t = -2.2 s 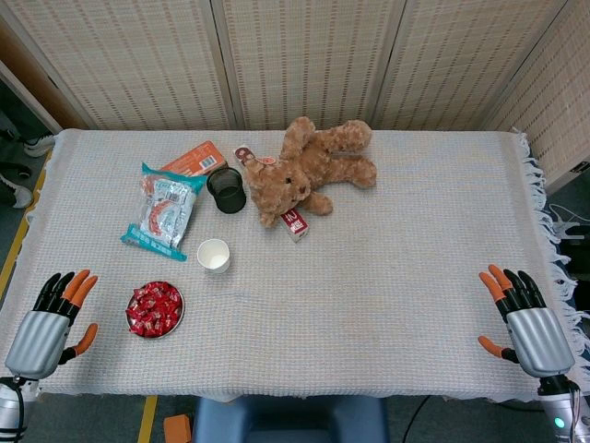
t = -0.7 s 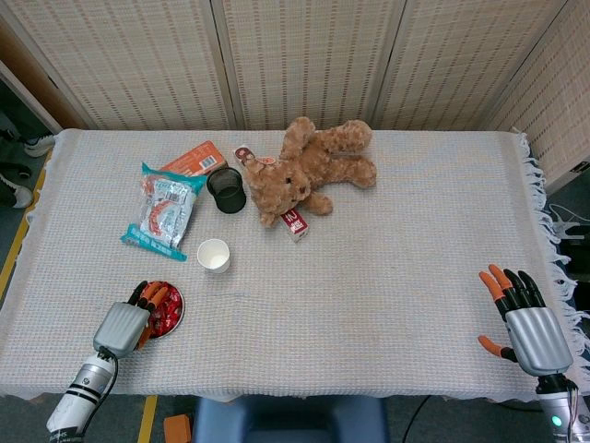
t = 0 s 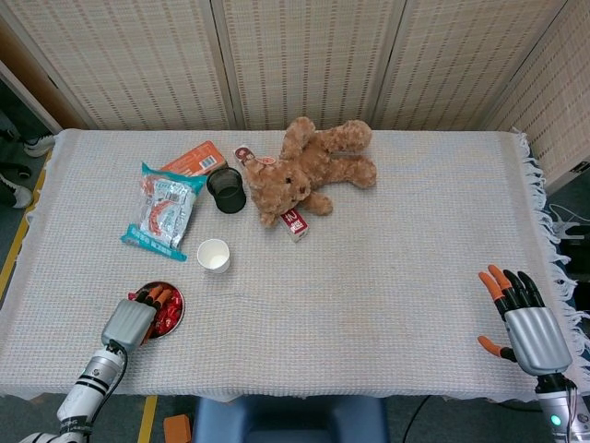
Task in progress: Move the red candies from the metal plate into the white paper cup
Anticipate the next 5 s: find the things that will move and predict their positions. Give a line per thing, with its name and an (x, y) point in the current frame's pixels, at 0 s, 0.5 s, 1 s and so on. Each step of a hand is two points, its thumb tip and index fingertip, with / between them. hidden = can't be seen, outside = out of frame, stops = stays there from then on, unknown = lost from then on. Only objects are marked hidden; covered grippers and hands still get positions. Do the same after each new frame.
red wrapped candy: (160, 304) (159, 311) (158, 313) (162, 309) (170, 301) (196, 283) (217, 264) (220, 254) (223, 253) (219, 254) (217, 259)
red wrapped candy: (149, 330) (147, 333) (140, 348) (141, 354) (141, 354) (141, 354) hidden hidden hidden (141, 354) (141, 354)
red wrapped candy: (164, 324) (164, 324) (165, 328) (167, 330) (175, 341) stops
left robot hand: (153, 324)/(170, 292) (156, 322)/(162, 301) (156, 317)/(161, 303) (159, 313)/(164, 297) (167, 306)/(170, 287) (194, 286)/(199, 269) (215, 266)/(220, 250) (218, 256)/(223, 240) (222, 255)/(228, 238) (219, 256)/(226, 237) (205, 267)/(217, 243)

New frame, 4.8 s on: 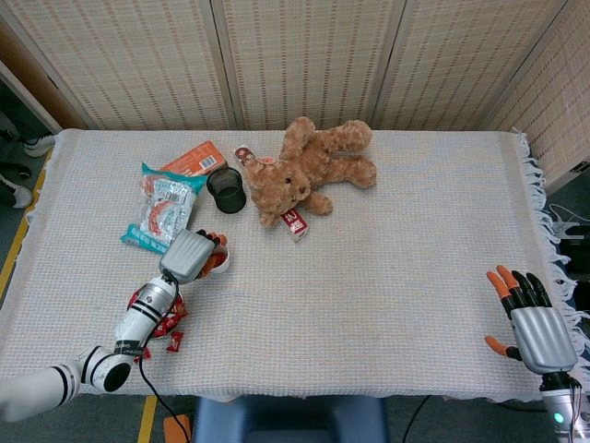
red wrapped candy: hidden (130, 352) (130, 352) (130, 352) (130, 352) (130, 353) (134, 352) (154, 329) (225, 277) (226, 256) (222, 254)
left robot hand: (215, 259)/(225, 239) (190, 278)/(206, 249) (132, 351)/(145, 318) (124, 369)/(135, 338) (118, 369)/(126, 344) (121, 365)/(128, 345) (129, 358)/(132, 342) (149, 336)/(152, 317) (218, 281)/(223, 265) (220, 258)/(225, 243) (214, 258)/(226, 231)
right robot hand: (485, 337)/(488, 272) (483, 339)/(484, 274) (475, 345)/(471, 281) (470, 350)/(465, 286) (470, 353)/(465, 287) (470, 352)/(465, 287) (470, 351)/(465, 287) (471, 348)/(465, 284) (475, 344)/(471, 280) (479, 341)/(478, 277) (478, 342)/(476, 279)

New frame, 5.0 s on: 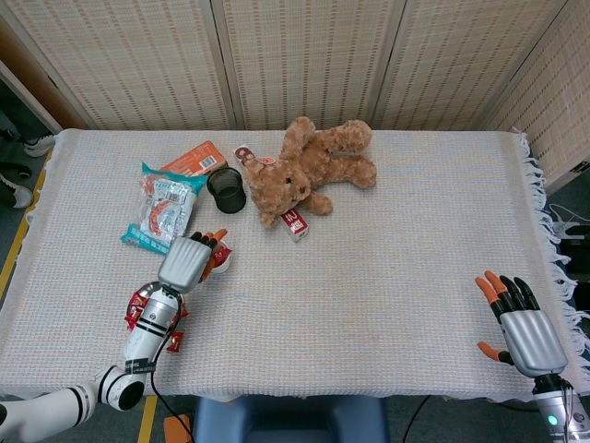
left robot hand: (214, 258)/(226, 231) (196, 301)/(210, 274) (166, 344)/(181, 317) (147, 364)/(159, 341) (143, 361)/(151, 346) (140, 356)/(147, 342) (149, 342)/(155, 325) (196, 292)/(202, 277) (234, 266)/(241, 251) (226, 257)/(233, 237) (219, 271)/(238, 237)
right robot hand: (478, 342)/(476, 279) (476, 345)/(472, 281) (471, 350)/(467, 285) (470, 354)/(464, 289) (470, 355)/(463, 290) (469, 355)/(462, 290) (470, 354)/(463, 289) (473, 349)/(468, 284) stops

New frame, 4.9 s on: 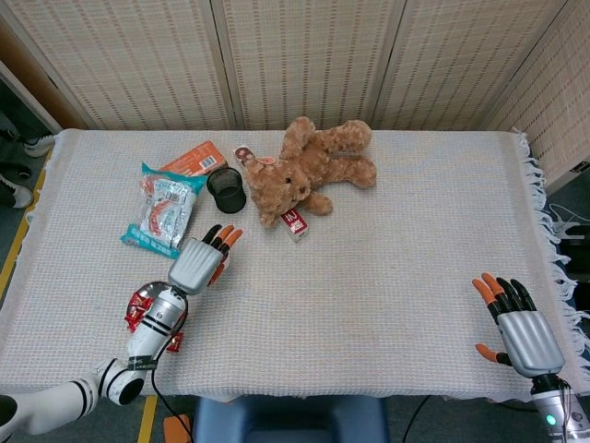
left robot hand: (223, 264)/(242, 231) (204, 297)/(222, 261) (176, 358)/(195, 330) (176, 352)/(191, 336) (175, 347)/(183, 335) (176, 349)/(183, 334) (193, 316)/(200, 302) (211, 282)/(217, 266) (215, 260)/(220, 244) (218, 253)/(224, 236) (219, 256)/(231, 234)
right robot hand: (476, 345)/(473, 281) (470, 351)/(464, 286) (464, 359)/(454, 295) (465, 360)/(454, 295) (465, 359)/(455, 294) (465, 358)/(456, 294) (470, 354)/(463, 290) (475, 347)/(471, 281) (475, 342)/(472, 278) stops

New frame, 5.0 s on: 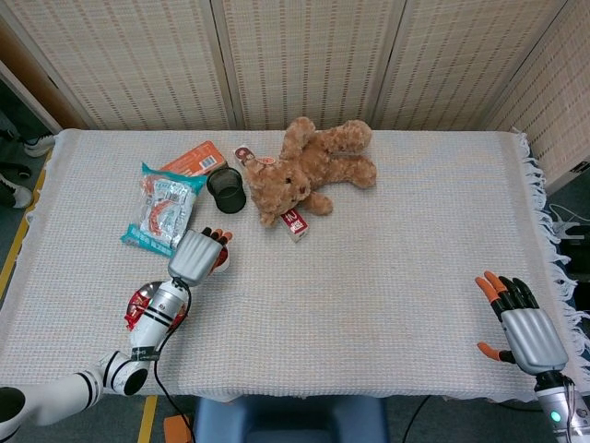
red wrapped candy: (180, 315) (180, 315) (180, 315) (180, 315) (180, 315) (180, 315) (179, 314) (173, 316) (169, 317) (167, 316) (167, 300)
left robot hand: (219, 256)/(231, 234) (218, 259)/(234, 228) (215, 260)/(233, 223) (188, 299)/(206, 261) (171, 331)/(189, 291) (173, 332)/(187, 302) (174, 328)/(185, 305) (171, 325)/(177, 306) (168, 323)/(172, 306) (166, 321)/(169, 303) (167, 304)/(170, 285)
right robot hand: (478, 343)/(476, 278) (478, 344)/(476, 278) (477, 345)/(474, 279) (474, 347)/(470, 282) (469, 352)/(463, 286) stops

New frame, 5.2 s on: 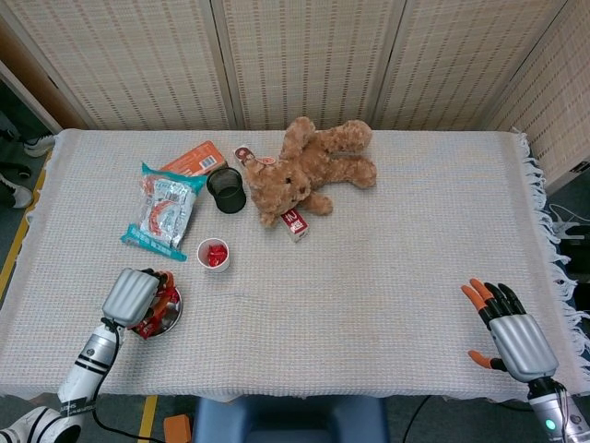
red wrapped candy: (167, 293) (211, 261) (221, 247) hidden (211, 257) stops
left robot hand: (167, 295)/(171, 276) (212, 267)/(213, 246) (222, 253)/(228, 231) (223, 255)/(237, 222) (211, 274)/(226, 238) (163, 317)/(177, 278) (144, 325)/(158, 292) (145, 324)/(156, 303) (147, 322)/(154, 306) (150, 320)/(157, 306) (155, 318)/(160, 304)

